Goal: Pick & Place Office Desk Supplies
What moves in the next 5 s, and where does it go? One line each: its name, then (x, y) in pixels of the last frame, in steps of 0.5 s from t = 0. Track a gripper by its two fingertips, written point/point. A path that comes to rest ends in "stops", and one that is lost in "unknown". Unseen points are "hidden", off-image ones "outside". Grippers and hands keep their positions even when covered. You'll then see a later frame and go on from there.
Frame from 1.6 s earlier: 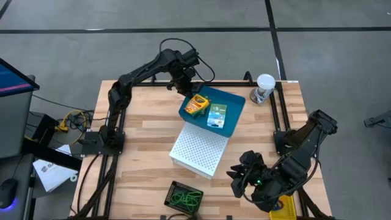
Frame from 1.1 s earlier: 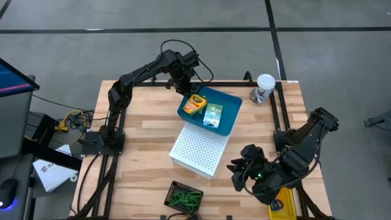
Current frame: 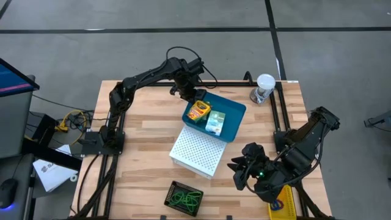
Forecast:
black mesh basket with green cord: (184, 198) (184, 198) (184, 198) (184, 198) (184, 198) (184, 198) (184, 198) (184, 198) (182, 199) (172, 196) (159, 177)
robot's left gripper: (194, 104)/(194, 104) (193, 103)/(196, 104) (191, 96)/(197, 97) (172, 103)/(175, 107) (144, 150)/(146, 156) (151, 183)/(155, 187) (166, 186)/(171, 189) (167, 190)/(171, 193) (169, 193)/(171, 194) (163, 188)/(164, 188) (152, 170)/(152, 170)

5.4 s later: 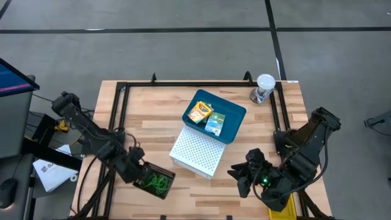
black mesh basket with green cord: (155, 180) (158, 190) (167, 192) (168, 192) (168, 192) (168, 192) (168, 192) (169, 190) (170, 188) (166, 184) (164, 173)
robot's left gripper: (144, 175)/(144, 175) (143, 187)/(143, 187) (155, 189)/(155, 189) (150, 182)/(155, 184) (140, 189)/(134, 196) (149, 187)/(140, 188) (153, 188)/(146, 187) (157, 187)/(150, 187) (158, 183)/(156, 183) (153, 181)/(153, 181) (144, 175)/(144, 175)
robot's right gripper: (227, 171)/(230, 167) (227, 169)/(230, 165) (227, 170)/(230, 166) (227, 170)/(230, 166) (227, 171)/(231, 166) (213, 173)/(217, 170) (203, 171)/(207, 168) stops

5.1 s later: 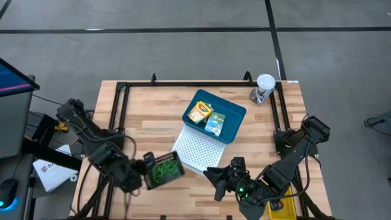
black mesh basket with green cord: (164, 170) (183, 143) stops
robot's left gripper: (146, 173)/(146, 173) (169, 157)/(169, 157) (173, 158)/(173, 158) (174, 154)/(174, 154) (173, 154)/(173, 155) (177, 154)/(175, 157) (179, 160)/(178, 163) (182, 154)/(181, 159) (157, 128)/(155, 133) (162, 136)/(160, 140) (163, 138)/(161, 142)
robot's right gripper: (204, 171)/(207, 169) (205, 173)/(208, 170) (212, 170)/(215, 166) (212, 172)/(214, 167) (212, 171)/(214, 167) (212, 171)/(215, 167) (212, 171)/(214, 167) (216, 171)/(220, 167) (250, 197)/(255, 194) (262, 207)/(267, 205) (266, 211)/(272, 209)

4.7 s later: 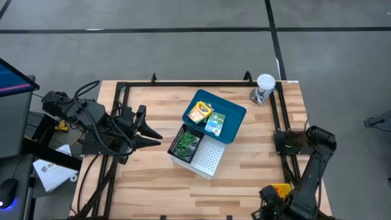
yellow basket with scissors: (282, 204) (282, 204) (282, 204) (281, 204) (281, 204) (276, 201) (267, 195) (256, 189) (246, 191) (237, 188) (228, 187)
robot's left gripper: (162, 138)/(161, 142) (163, 137)/(161, 141) (163, 133)/(161, 138) (163, 133)/(161, 138) (163, 133)/(161, 137) (163, 133)/(161, 137) (162, 135)/(160, 140) (158, 143)/(157, 147) (152, 154)/(150, 158) (150, 160)/(148, 164) (157, 176)/(156, 180)
robot's right gripper: (265, 213)/(270, 210) (266, 208)/(272, 205) (264, 203)/(270, 200) (265, 200)/(270, 198) (267, 199)/(270, 198) (266, 201)/(266, 201) (250, 196)/(250, 196) (245, 194)/(245, 194) (241, 201)/(241, 201) (235, 202)/(235, 202) (235, 201)/(235, 201)

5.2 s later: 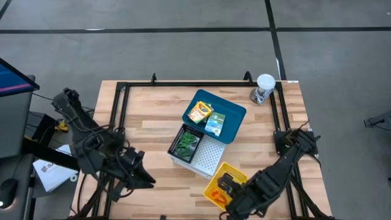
yellow basket with scissors: (226, 186) (211, 169) (209, 166) (207, 164) (214, 178) (211, 174) (212, 182) (213, 184) (216, 187) (219, 184) (220, 175)
robot's left gripper: (156, 182)/(154, 186) (151, 185)/(149, 189) (151, 185)/(149, 189) (151, 185)/(149, 189) (151, 185)/(149, 189) (151, 185)/(149, 189) (151, 185)/(149, 189) (154, 179)/(153, 183) (155, 177)/(154, 181) (159, 171)/(158, 175) (163, 165)/(162, 169)
robot's right gripper: (234, 197)/(234, 197) (220, 177)/(220, 177) (218, 178)/(218, 178) (214, 172)/(214, 172) (220, 190)/(220, 190) (217, 182)/(217, 182) (217, 188)/(217, 188) (220, 196)/(220, 196) (222, 198)/(222, 198) (226, 191)/(226, 191) (228, 183)/(228, 183)

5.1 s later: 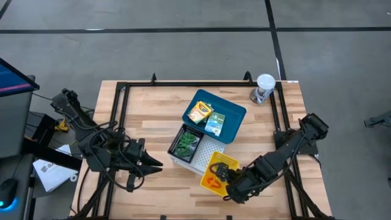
yellow basket with scissors: (220, 174) (217, 172) (213, 162) (212, 160) (211, 158) (211, 158) stops
robot's left gripper: (163, 165)/(162, 169) (163, 165)/(162, 169) (163, 165)/(162, 169) (162, 168)/(161, 172) (161, 171)/(160, 175) (160, 171)/(159, 176) (160, 172)/(159, 176) (160, 172)/(159, 176) (160, 173)/(159, 177) (160, 174)/(158, 178) (160, 159)/(159, 163)
robot's right gripper: (228, 182)/(228, 182) (225, 180)/(225, 180) (220, 171)/(220, 171) (219, 169)/(219, 169) (220, 167)/(219, 167) (220, 167)/(217, 165) (220, 162)/(217, 161) (218, 163)/(215, 161) (221, 167)/(218, 165) (216, 174)/(214, 171) (208, 175)/(208, 174)

